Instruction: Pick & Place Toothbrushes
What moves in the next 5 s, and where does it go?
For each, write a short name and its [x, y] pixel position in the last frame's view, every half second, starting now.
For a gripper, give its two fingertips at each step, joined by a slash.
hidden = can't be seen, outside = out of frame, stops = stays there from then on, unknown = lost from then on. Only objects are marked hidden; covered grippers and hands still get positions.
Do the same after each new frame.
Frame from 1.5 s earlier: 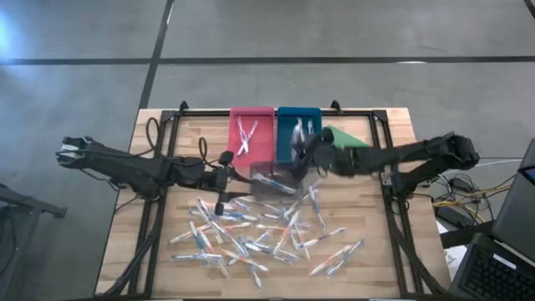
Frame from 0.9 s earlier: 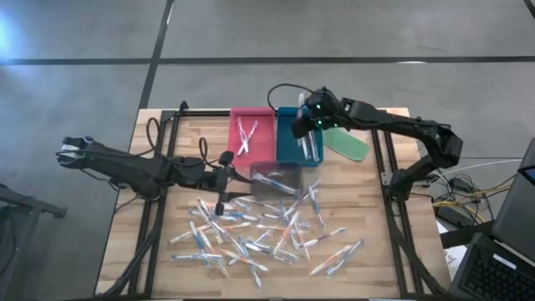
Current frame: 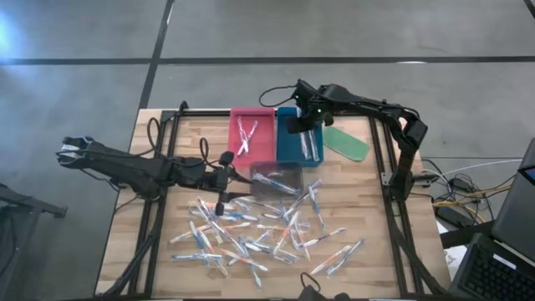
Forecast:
robot's right gripper: [299, 131]/[300, 131] [300, 132]/[301, 132] [301, 134]/[302, 134] [302, 136]/[303, 136] [301, 136]/[302, 135] [299, 136]/[303, 135] [298, 135]/[304, 134] [298, 123]/[302, 122] [297, 109]/[298, 108] [291, 120]/[291, 119] [292, 166]/[292, 166]

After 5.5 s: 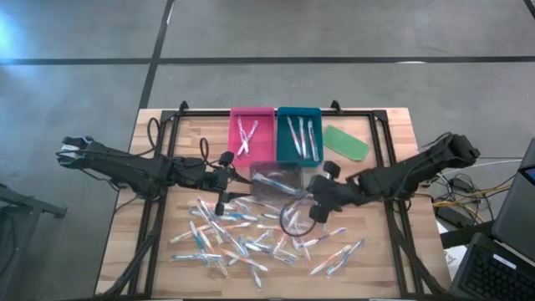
wrapped orange toothbrush: [330, 260] [330, 260] [330, 260] [330, 260] [330, 260] [330, 260] [330, 260] [330, 260] [330, 260] [326, 251] [321, 239]
robot's right gripper: [306, 189]/[306, 189] [311, 202]/[311, 202] [314, 204]/[314, 204] [335, 223]/[335, 223] [354, 238]/[354, 237] [361, 239]/[361, 239] [358, 244]/[358, 241] [360, 245]/[360, 236] [361, 249]/[361, 241] [364, 246]/[364, 244] [369, 258]/[369, 258]

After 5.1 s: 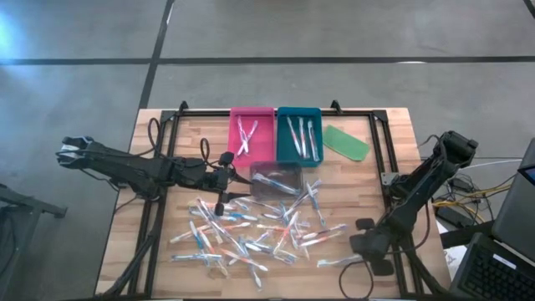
wrapped blue toothbrush: [343, 260] [321, 239] [299, 217] [291, 198] [283, 180] [278, 170] [281, 170] [278, 172] [275, 174] [274, 178] [275, 179]
robot's right gripper: [365, 258]/[365, 257] [338, 246]/[338, 245] [314, 222]/[314, 221] [308, 195]/[308, 194] [300, 185]/[300, 184] [299, 186]/[299, 185] [300, 186]/[301, 185] [297, 187]/[298, 187] [295, 188]/[295, 187] stops

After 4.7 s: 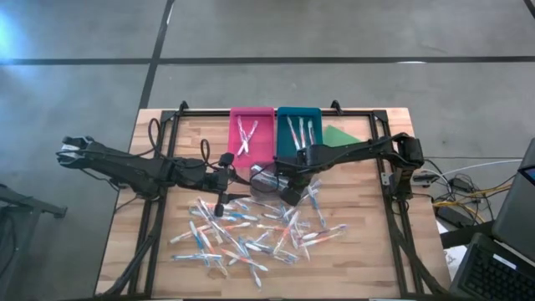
robot's right gripper: [294, 189]/[294, 188] [294, 190]/[295, 190] [293, 191]/[294, 189] [290, 191]/[293, 187] [286, 188]/[288, 185] [288, 185]/[289, 183] [289, 188]/[290, 187] [295, 205]/[296, 202] [307, 233]/[307, 232] [319, 252]/[319, 251] [315, 242]/[315, 241]

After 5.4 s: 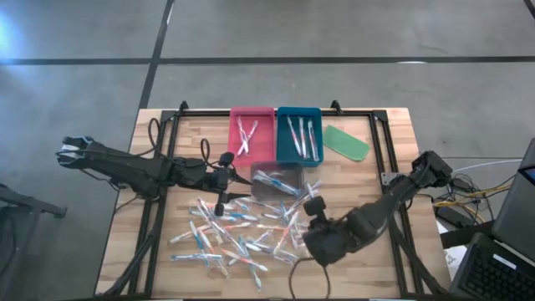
wrapped orange toothbrush: [286, 232] [286, 232] [286, 232] [286, 232] [286, 232] [286, 231] [285, 230] [286, 230] [286, 221] [285, 187] [289, 133]
robot's right gripper: [309, 228]/[309, 227] [295, 228]/[292, 221] [291, 231]/[286, 221] [289, 230]/[285, 221] [290, 232]/[286, 222] [290, 231]/[287, 224] [289, 230]/[289, 229] [290, 230]/[290, 229] [291, 224]/[290, 224] [283, 179]/[283, 178] [290, 116]/[290, 116]

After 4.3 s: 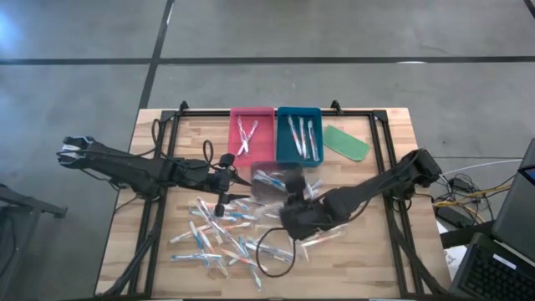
wrapped orange toothbrush: [284, 209] [287, 155] [291, 100] [300, 67] [302, 84] [300, 103] [301, 116] [301, 128] [304, 131] [306, 135] [307, 137]
robot's right gripper: [285, 203]/[285, 202] [285, 143]/[285, 143] [291, 88]/[291, 87] [306, 76]/[306, 76] [306, 89]/[306, 88] [296, 105]/[297, 105] [288, 117]/[288, 117] [302, 127]/[302, 127] [303, 131]/[303, 131] [307, 134]/[307, 134] [306, 134]/[308, 134]

